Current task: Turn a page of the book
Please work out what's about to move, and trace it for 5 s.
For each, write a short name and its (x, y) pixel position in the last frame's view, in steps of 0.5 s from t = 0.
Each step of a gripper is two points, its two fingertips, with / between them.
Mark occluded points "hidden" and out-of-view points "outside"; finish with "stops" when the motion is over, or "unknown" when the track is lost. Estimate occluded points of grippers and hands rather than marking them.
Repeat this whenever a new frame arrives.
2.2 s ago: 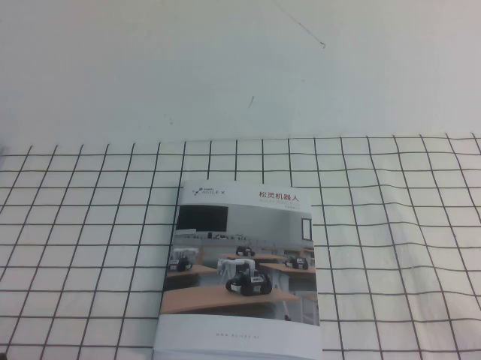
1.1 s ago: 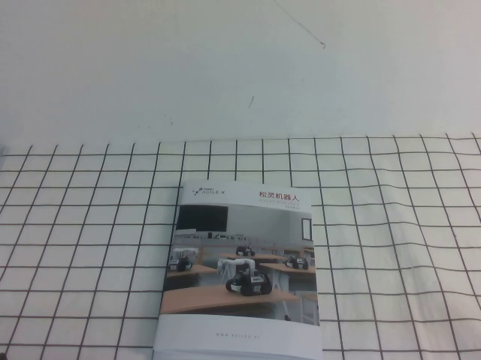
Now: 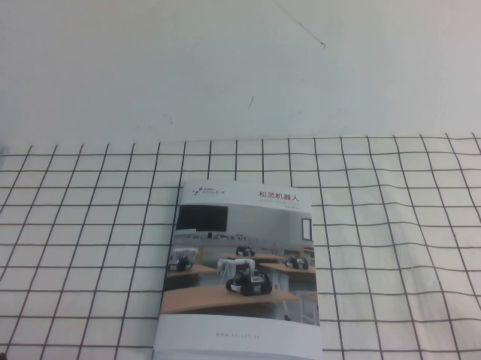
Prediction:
robot's left gripper: outside outside outside outside outside outside (82, 253)/(82, 253) (141, 239)/(141, 239) (175, 257)/(176, 257) (181, 276)/(181, 276) (183, 275)/(183, 275)
robot's right gripper: outside outside outside outside outside outside outside (415, 293)/(415, 293) (347, 267)/(363, 263) (324, 274)/(343, 274) (310, 280)/(328, 282)

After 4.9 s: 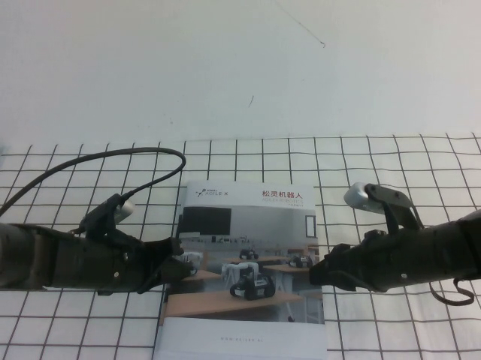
white robotics booklet: (246, 268) (245, 267) (245, 267) (241, 264) (236, 261) (231, 258) (228, 257) (236, 263) (242, 267) stops
robot's right gripper: (313, 276)/(332, 278) (305, 274)/(322, 275) (302, 280)/(320, 282) (294, 275)/(310, 277) (279, 252)/(293, 253) (271, 254)/(283, 255) (262, 259)/(274, 260) (240, 230)/(250, 230) (280, 263)/(298, 261) (299, 270)/(321, 270) (296, 280)/(317, 281)

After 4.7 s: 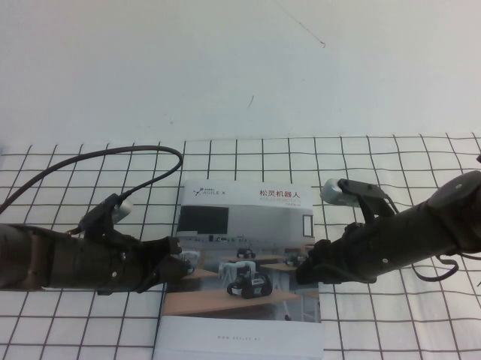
white robotics booklet: (242, 267) (239, 263) (234, 256) (237, 257) (239, 258) (241, 258) (242, 259) (244, 259) stops
robot's left gripper: (187, 275)/(187, 275) (187, 275)/(187, 275) (187, 275)/(187, 275) (193, 276)/(193, 276) (194, 277)/(194, 277) (194, 277)/(194, 277) (195, 277)/(195, 277) (195, 276)/(195, 276) (195, 276)/(195, 276) (197, 276)/(198, 276) (202, 274)/(202, 274)
robot's right gripper: (300, 277)/(322, 277) (290, 271)/(310, 272) (276, 255)/(294, 255) (263, 246)/(278, 248) (254, 245)/(266, 249) (254, 243)/(266, 247) (254, 235)/(266, 238) (259, 240)/(273, 242) (259, 251)/(273, 255) (247, 240)/(257, 245) (252, 250)/(264, 252)

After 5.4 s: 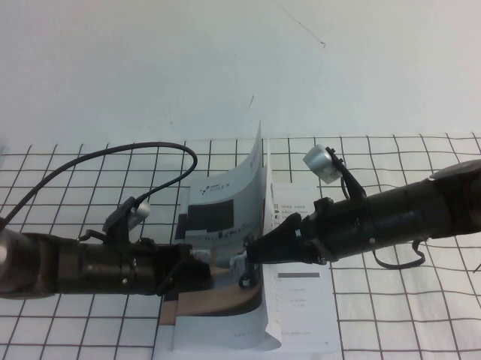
white robotics booklet: (247, 259) (247, 259) (247, 258) (252, 257) (253, 255) (250, 252) (248, 250) stops
robot's left gripper: (211, 274)/(211, 274) (211, 274)/(211, 274) (212, 274)/(212, 274) (215, 274)/(215, 274) (218, 273)/(218, 273) (219, 259)/(219, 259) (197, 195)/(197, 195) (169, 236)/(169, 236) (183, 303)/(183, 303) (260, 320)/(260, 320) (281, 320)/(282, 320)
robot's right gripper: (251, 254)/(263, 256) (241, 226)/(252, 229) (252, 237)/(265, 237) (271, 253)/(288, 249) (282, 256)/(300, 252) (257, 219)/(272, 218) (236, 213)/(251, 212) (229, 200)/(244, 199) stops

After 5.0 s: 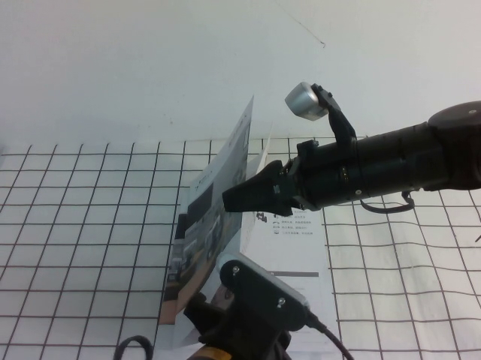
white robotics booklet: (246, 249) (245, 249) (245, 248) (236, 246) (214, 241) (184, 244) (182, 256) (183, 261) (182, 257) stops
robot's left gripper: (281, 320)/(282, 320) (285, 305)/(285, 305) (238, 290)/(238, 290) (216, 279)/(216, 279) (175, 257)/(176, 257) (155, 280)/(155, 280) (149, 312)/(150, 312) (154, 325)/(154, 324) (194, 251)/(194, 251) (182, 230)/(182, 230) (183, 256)/(184, 256)
robot's right gripper: (229, 199)/(243, 196) (227, 204)/(240, 200) (224, 209)/(236, 206) (243, 191)/(253, 182) (277, 245)/(277, 245) (282, 281)/(282, 281) (300, 289)/(300, 289) (305, 280)/(306, 280) (333, 177)/(333, 177) outside outside

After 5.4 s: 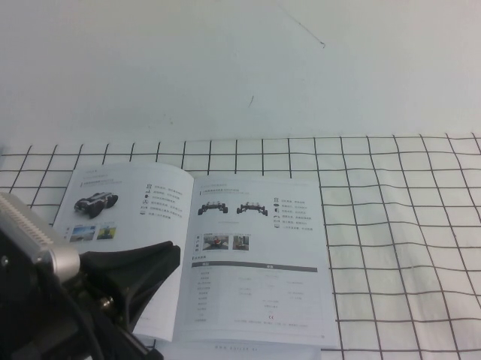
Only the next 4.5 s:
robot's left gripper: (179, 252)/(179, 252) (208, 280)/(208, 280) (174, 254)/(175, 254) outside outside outside outside outside outside outside

